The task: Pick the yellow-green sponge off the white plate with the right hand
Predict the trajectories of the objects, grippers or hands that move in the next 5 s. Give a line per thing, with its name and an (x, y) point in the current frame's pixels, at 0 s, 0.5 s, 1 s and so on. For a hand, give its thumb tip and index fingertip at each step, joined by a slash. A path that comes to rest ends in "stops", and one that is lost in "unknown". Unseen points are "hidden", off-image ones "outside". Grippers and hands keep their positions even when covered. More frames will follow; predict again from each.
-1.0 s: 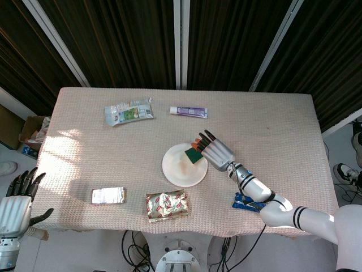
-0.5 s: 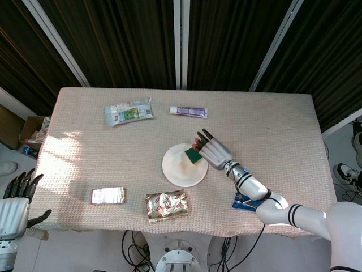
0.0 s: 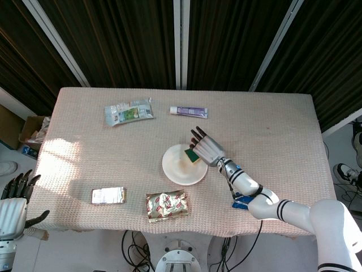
yellow-green sponge: (193, 155) (190, 157) (193, 155) (193, 151) (189, 158) (180, 166) (180, 170) (179, 172) (179, 166) (194, 155) (212, 149)
left robot hand: (49, 211)/(40, 176) (48, 212)/(39, 177) (46, 214)/(35, 179) (45, 215)/(34, 180) (45, 215)/(34, 180) (44, 215)/(34, 179) (45, 214)/(34, 179) (45, 214)/(35, 179) stops
right robot hand: (197, 156)/(191, 147) (191, 159)/(184, 152) (187, 161)/(176, 162) (186, 158)/(175, 158) (185, 163)/(176, 161) (183, 167)/(175, 159) (183, 169)/(177, 161) (182, 172)/(176, 164) (183, 166)/(176, 157) (198, 156)/(193, 147) (216, 150)/(213, 140)

